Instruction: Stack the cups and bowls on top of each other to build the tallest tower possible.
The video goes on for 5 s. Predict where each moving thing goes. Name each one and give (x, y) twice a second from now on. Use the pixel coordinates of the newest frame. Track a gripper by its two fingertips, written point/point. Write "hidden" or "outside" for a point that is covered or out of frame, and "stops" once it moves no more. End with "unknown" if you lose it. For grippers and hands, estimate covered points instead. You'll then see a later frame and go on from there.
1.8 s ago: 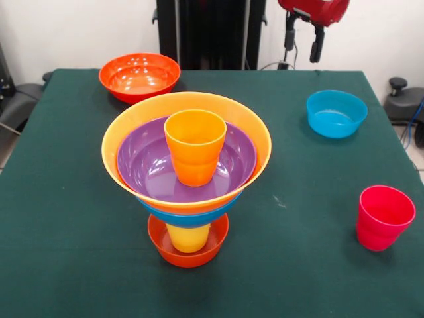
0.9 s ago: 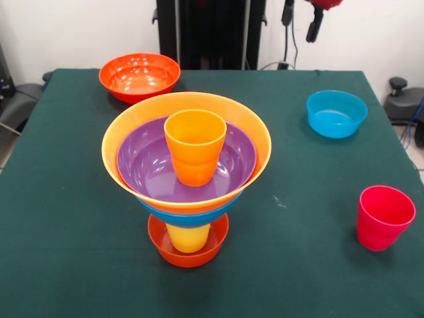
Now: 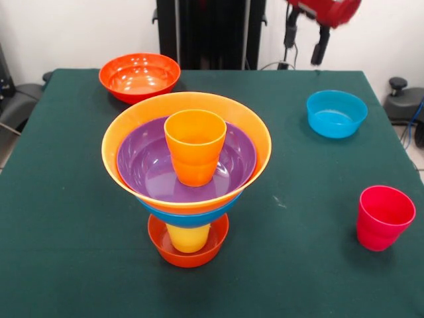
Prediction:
gripper: (312, 66)/(292, 53) (310, 117)/(291, 106) (322, 124)/(305, 113) (329, 122)/(312, 111) (332, 122)/(316, 110) (329, 121)/(313, 109) (301, 120)/(287, 108) (284, 121)/(269, 110) (298, 118)/(281, 109) (323, 96)/(302, 88) (328, 90)/(306, 83)

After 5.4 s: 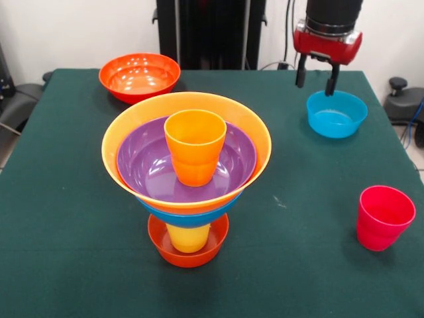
translucent blue bowl: (337, 114) (337, 114) (335, 112) (324, 103) (316, 96) (321, 103) (325, 103) (330, 97) (343, 92) (362, 74) (359, 67)
gripper: (327, 95)/(305, 88) (332, 104)/(311, 100) (320, 111)/(301, 106) (302, 112)/(287, 108) (299, 112)/(290, 109) (298, 111)/(291, 109) (303, 96)/(303, 96) (303, 78)/(303, 78) (316, 75)/(316, 75) (336, 55)/(336, 55) (333, 43)/(333, 43)

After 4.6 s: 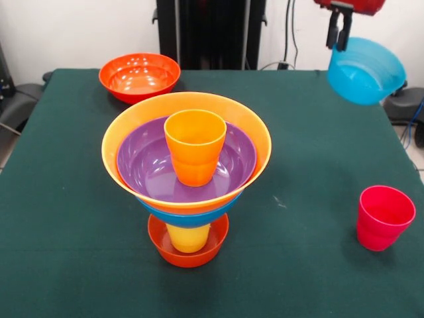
translucent blue bowl: (366, 70) (357, 66) (330, 81) (347, 81) (361, 77) (367, 75) (362, 74) (333, 83) (299, 92) (284, 91) (273, 91)
gripper: (338, 49)/(338, 49) (327, 44)/(327, 44) (300, 58)/(300, 58) (317, 59)/(317, 59) (326, 55)/(326, 55) (328, 50)/(328, 50) (318, 47)/(318, 47) (294, 53)/(294, 53) (260, 65)/(260, 65) (244, 62)/(244, 62) (240, 63)/(240, 63)

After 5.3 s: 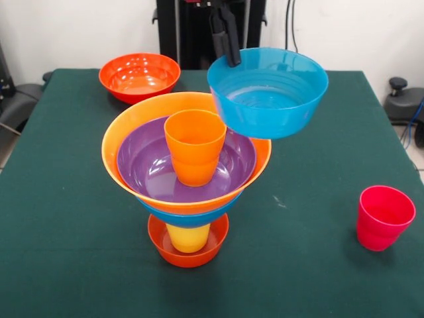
translucent blue bowl: (267, 92) (245, 95) (231, 109) (227, 115) (222, 114) (213, 113) (213, 113) (214, 108) (210, 97) (205, 91) (201, 89)
gripper: (230, 64)/(230, 64) (209, 65)/(209, 65) (197, 81)/(197, 81) (197, 90)/(197, 90) (192, 87)/(192, 87) (183, 86)/(183, 86) (183, 86)/(183, 86) (183, 83)/(183, 83) (181, 69)/(181, 69) (176, 66)/(176, 66) (172, 61)/(172, 61)

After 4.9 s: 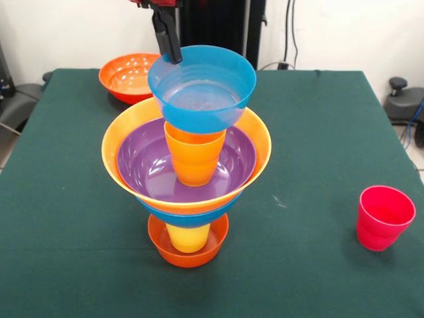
translucent blue bowl: (202, 88) (198, 90) (196, 91) (197, 91) (194, 92) (190, 93) (190, 93) (197, 93) (218, 96) (227, 97) (224, 97)
gripper: (173, 61)/(173, 61) (169, 63)/(169, 63) (167, 64)/(167, 64) (166, 64)/(166, 64) (165, 65)/(165, 65) (160, 66)/(160, 66) (161, 66)/(161, 66) (165, 66)/(165, 66) (186, 68)/(186, 68) (193, 69)/(193, 69) (189, 69)/(189, 69)

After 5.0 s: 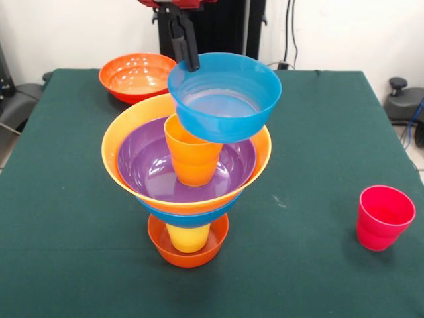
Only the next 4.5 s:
translucent blue bowl: (224, 97) (213, 97) (207, 97) (203, 97) (199, 97) (197, 97) (197, 97) (197, 98) (196, 101) (198, 103)
gripper: (190, 69)/(190, 69) (179, 68)/(179, 68) (171, 67)/(171, 67) (168, 67)/(168, 67) (163, 66)/(163, 66) (162, 67)/(162, 67) (162, 67)/(162, 67) (162, 68)/(162, 68) (160, 70)/(160, 70) (162, 73)/(162, 73)

